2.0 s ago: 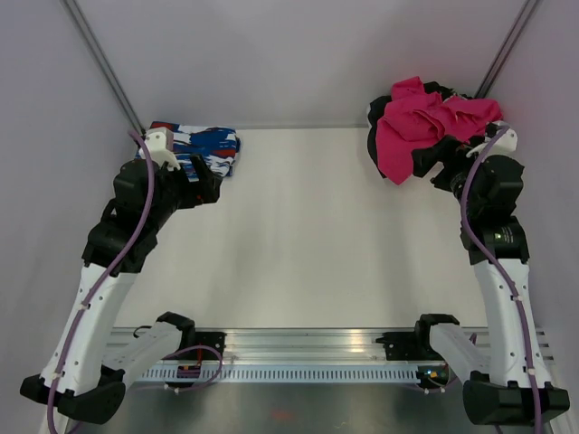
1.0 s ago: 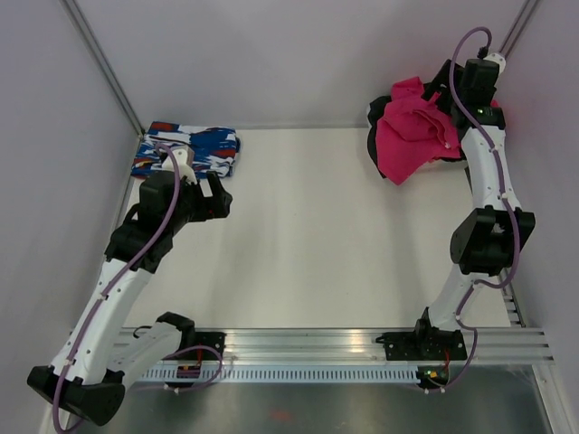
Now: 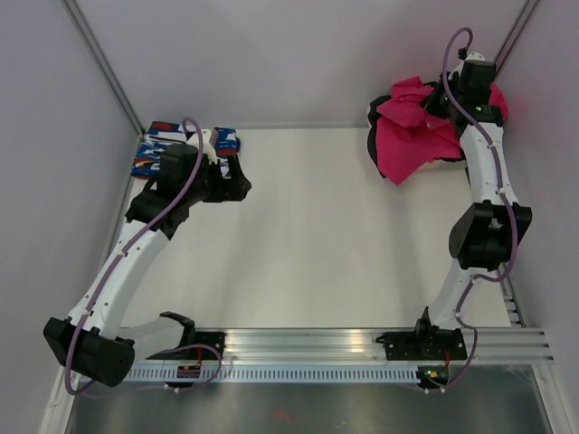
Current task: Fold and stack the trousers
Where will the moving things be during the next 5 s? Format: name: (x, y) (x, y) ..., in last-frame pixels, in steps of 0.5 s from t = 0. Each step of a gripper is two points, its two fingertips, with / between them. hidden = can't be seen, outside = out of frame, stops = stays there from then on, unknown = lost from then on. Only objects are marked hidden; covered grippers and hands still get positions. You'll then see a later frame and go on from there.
pink trousers: (427, 127) (312, 143) (291, 240) (325, 222) (357, 222) (357, 222) (355, 222) (338, 233) (305, 257) (299, 269) (299, 269)
robot's left gripper: (220, 184)/(250, 184) (183, 176)/(213, 164) (165, 212)/(195, 197) (229, 222)/(255, 215) (276, 194)/(300, 188) (277, 212)/(298, 207) (291, 211)/(291, 211) (195, 210)/(195, 210) (167, 269)/(185, 253) (233, 221)/(261, 214) (293, 203)/(319, 198)
robot's right gripper: (423, 102)/(423, 102) (288, 131)/(288, 131) (257, 272)/(257, 272) (406, 211)/(406, 211) (436, 245)/(436, 245) (436, 243)/(436, 243) (430, 239)/(430, 239) (416, 226)/(416, 226) (399, 248)/(399, 248) (369, 239)/(402, 244) (376, 238)/(407, 249)

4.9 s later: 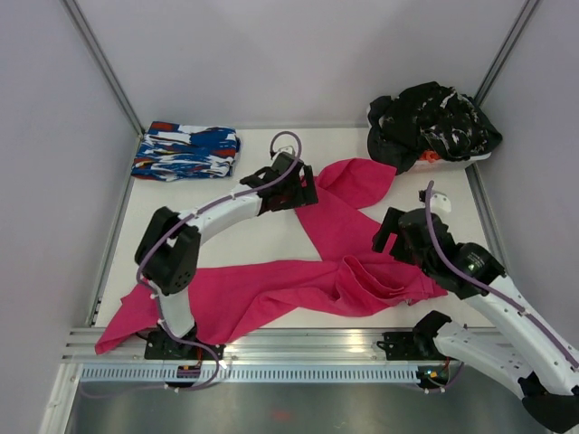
pink trousers: (299, 269) (300, 270) (289, 268) (283, 271) (280, 272) (279, 271) (273, 267) (268, 270) (268, 272) (271, 271) (277, 269)
robot's left gripper: (290, 204)/(316, 199) (300, 204)/(316, 199) (267, 204)/(267, 204) (225, 223)/(256, 212) (171, 232)/(191, 208) (179, 230)/(192, 211) (159, 215)/(159, 215) (145, 235)/(166, 209) (151, 230)/(172, 207) (157, 243)/(178, 219) (153, 254)/(170, 229)
robot's right gripper: (374, 237)/(406, 247) (388, 227)/(418, 240) (379, 226)/(411, 237) (359, 224)/(391, 233) (354, 234)/(385, 241) (356, 230)/(387, 237) (358, 230)/(389, 238) (353, 229)/(383, 237) (380, 215)/(407, 228) (394, 223)/(410, 232) (421, 222)/(421, 222)

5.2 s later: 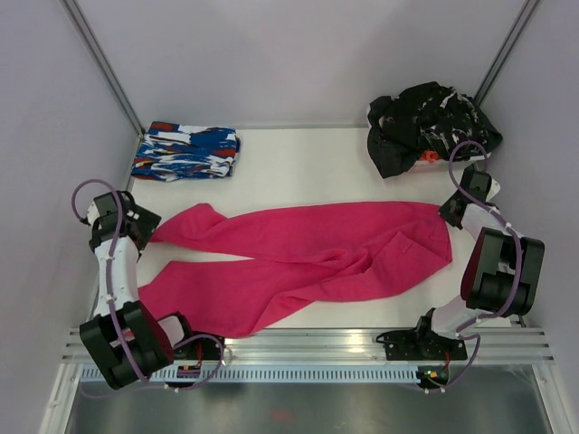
pink trousers: (291, 262) (291, 262) (291, 261) (288, 258) (287, 258) (286, 258) (286, 258) (286, 258) (284, 256) (284, 250) (290, 250)
robot's left gripper: (140, 252)/(155, 225) (142, 245)/(150, 218) (155, 223)/(156, 221) (114, 172)/(114, 172) (120, 170)/(120, 170) (123, 206)/(138, 185) (137, 206)/(158, 190) (137, 222)/(157, 209) (136, 201)/(136, 201) (105, 197)/(120, 185) (132, 205)/(152, 187)
robot's right gripper: (445, 217)/(445, 217) (441, 211)/(441, 211) (439, 208)/(439, 208) (438, 208)/(438, 208) (436, 208)/(436, 208) (435, 207)/(435, 207) (434, 207)/(434, 207) (433, 209)/(433, 209) (434, 209)/(434, 209) (433, 207)/(433, 207) (438, 191)/(438, 191)

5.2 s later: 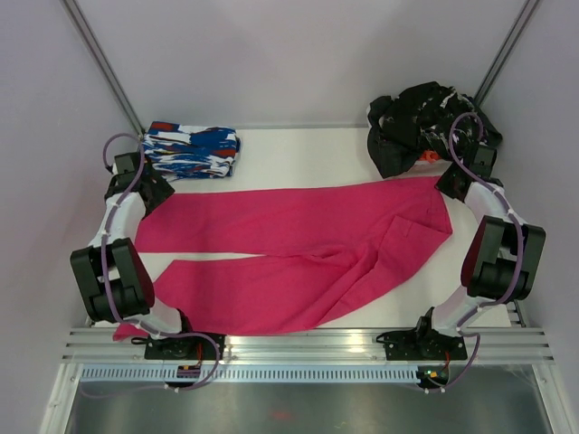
robot's left gripper: (149, 210)/(168, 194) (165, 214)/(182, 199) (166, 217)/(188, 199) (171, 257)/(190, 234) (186, 280)/(201, 256) (194, 289)/(205, 268) (197, 281)/(202, 272) (190, 271)/(190, 271) (170, 249)/(170, 248) (161, 240)/(175, 224) (176, 245)/(190, 230)
robot's right gripper: (440, 187)/(440, 187) (456, 178)/(462, 183) (430, 157)/(456, 170) (401, 184)/(428, 197) (397, 214)/(423, 229) (396, 218)/(422, 233) (395, 219)/(421, 234) (395, 219)/(422, 234) (395, 219)/(422, 234) (400, 220)/(426, 235) (398, 237)/(419, 247)

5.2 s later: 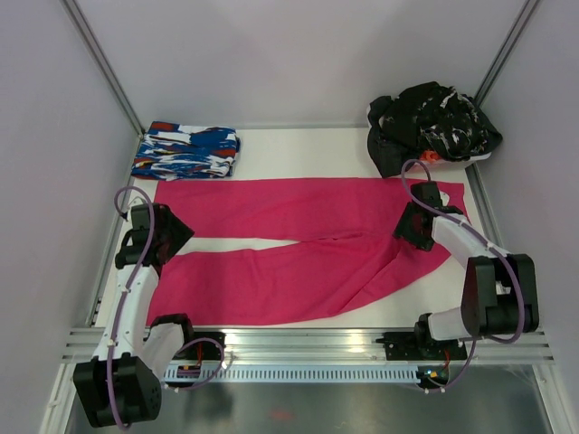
pink trousers: (299, 244) (299, 244) (301, 245) (303, 246) (303, 246) (303, 246) (304, 246) (308, 247) stops
robot's left gripper: (177, 245)/(190, 230) (178, 243)/(192, 229) (184, 241)/(198, 226) (186, 234)/(199, 219) (185, 234)/(199, 220) (185, 236)/(199, 221) (185, 237)/(200, 222) (185, 237)/(200, 222) (186, 236)/(201, 222) (186, 239)/(201, 224) (184, 234)/(199, 220)
robot's right gripper: (399, 238)/(417, 246) (416, 239)/(416, 239) (446, 252)/(449, 257) (444, 226)/(458, 255) (423, 237)/(444, 248) (420, 245)/(443, 251) (424, 244)/(435, 247) (446, 241)/(446, 241) (453, 254)/(473, 280) (433, 210)/(453, 228) (415, 229)/(437, 244)

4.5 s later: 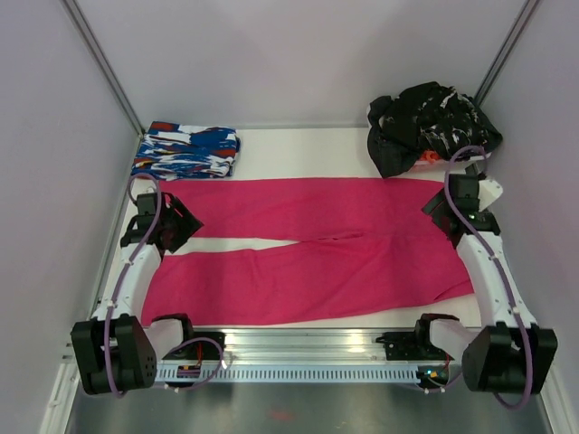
robot's left gripper: (186, 239)/(201, 224) (184, 234)/(199, 220) (180, 209)/(198, 195) (176, 207)/(197, 194) (174, 231)/(193, 214) (181, 262)/(194, 242) (184, 265)/(197, 245) (185, 268)/(189, 262) (167, 258)/(167, 258) (158, 254)/(164, 247) (224, 238)/(228, 235)
robot's right gripper: (433, 211)/(453, 228) (415, 229)/(437, 244) (409, 229)/(436, 245) (405, 225)/(431, 241) (401, 220)/(425, 238) (396, 222)/(418, 239) (397, 226)/(419, 243) (398, 230)/(420, 248) (401, 231)/(423, 250) (419, 231)/(441, 253) (412, 269)/(412, 269)

